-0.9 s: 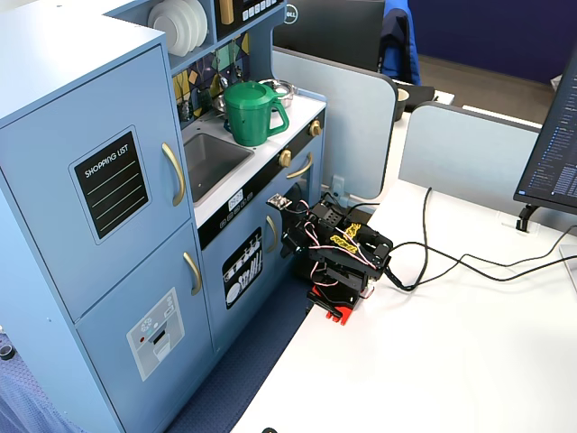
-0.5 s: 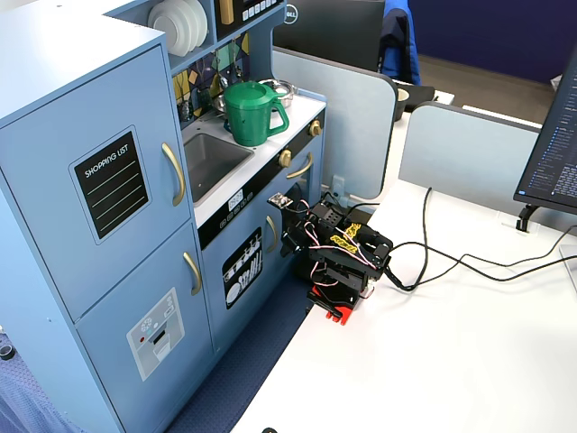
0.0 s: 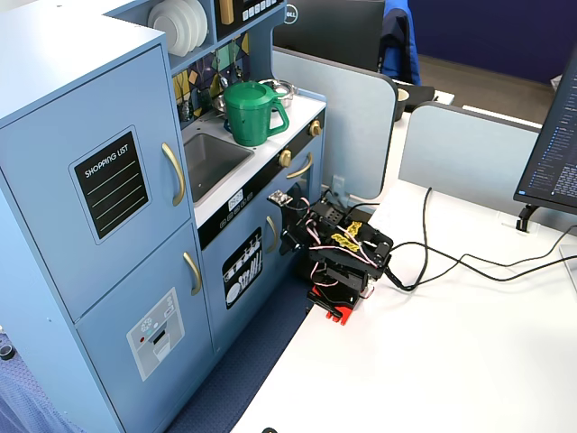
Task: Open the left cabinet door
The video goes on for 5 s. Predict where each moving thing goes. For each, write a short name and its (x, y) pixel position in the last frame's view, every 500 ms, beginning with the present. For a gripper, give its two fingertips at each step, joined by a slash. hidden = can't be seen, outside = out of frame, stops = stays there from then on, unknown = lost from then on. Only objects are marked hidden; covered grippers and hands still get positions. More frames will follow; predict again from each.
blue cabinet door with shopping list: (106, 178) (106, 178) (106, 178) (106, 178) (106, 178) (115, 183) (124, 188) (126, 190) (127, 190) (127, 190) (132, 198)
black robot gripper: (280, 254)/(286, 250) (249, 216)/(252, 210) (224, 204)/(226, 188) (199, 197)/(201, 178) (180, 196)/(181, 176) (183, 214)/(181, 193) (202, 226)/(197, 203) (224, 207)/(221, 185) (224, 198)/(223, 177) (211, 196)/(209, 175) (209, 217)/(204, 193)

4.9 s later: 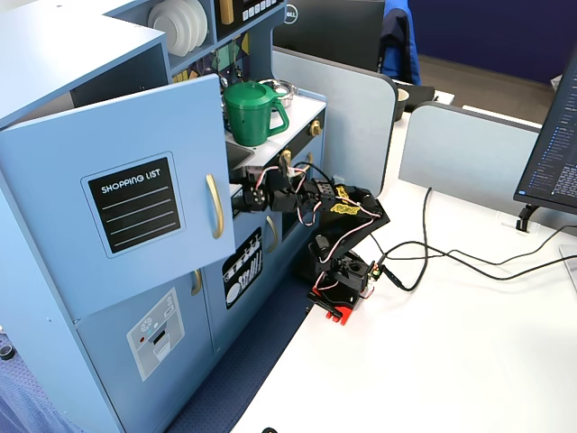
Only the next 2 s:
blue cabinet door with shopping list: (130, 194) (140, 214) stops
black robot gripper: (206, 207)/(203, 184) (221, 253)/(210, 229) (208, 206)/(203, 183) (244, 227)/(240, 209) (272, 244)/(270, 229)

